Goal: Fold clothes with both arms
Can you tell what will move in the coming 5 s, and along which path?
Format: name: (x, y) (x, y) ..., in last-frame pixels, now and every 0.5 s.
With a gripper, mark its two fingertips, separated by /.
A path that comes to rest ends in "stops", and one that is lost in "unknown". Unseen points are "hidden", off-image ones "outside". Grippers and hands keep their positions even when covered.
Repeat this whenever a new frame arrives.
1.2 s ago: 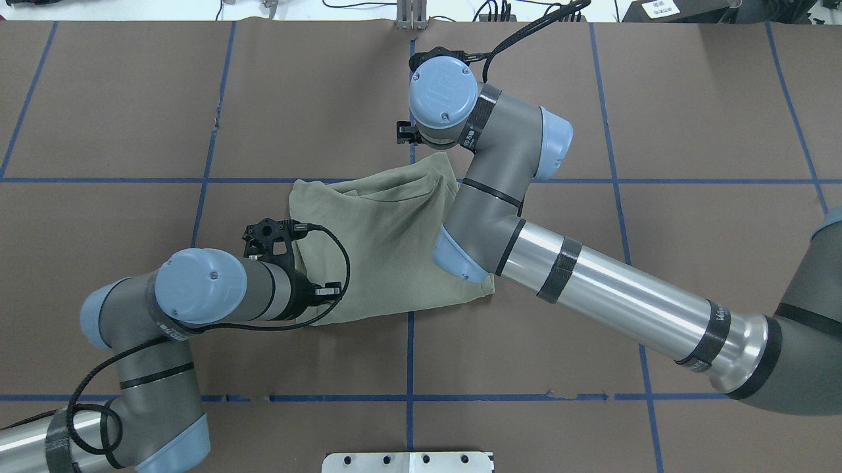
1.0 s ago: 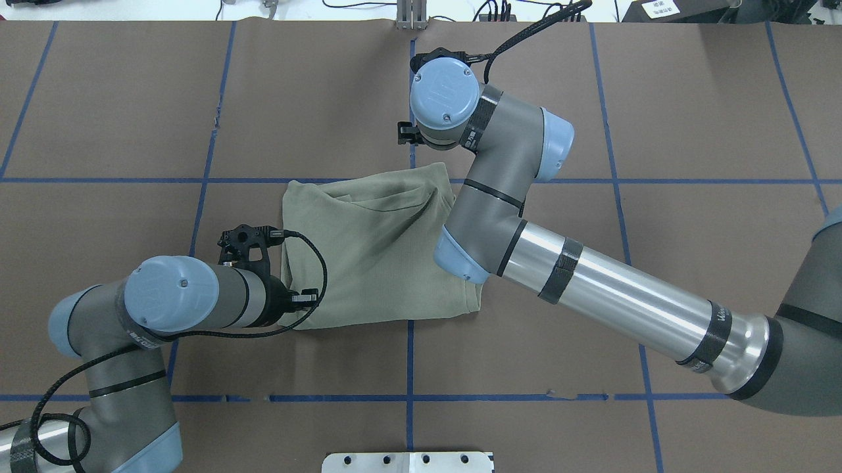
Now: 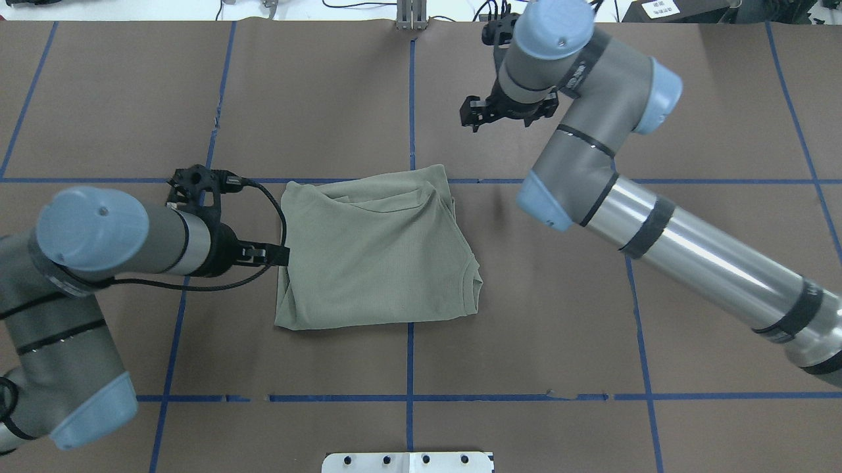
robot's left gripper: (235, 254)/(281, 258) (50, 162)/(104, 185) outside outside outside outside stops
robot's right gripper: (479, 126)/(526, 121) (654, 87)/(699, 74) (802, 124)/outside outside outside outside outside outside outside stops

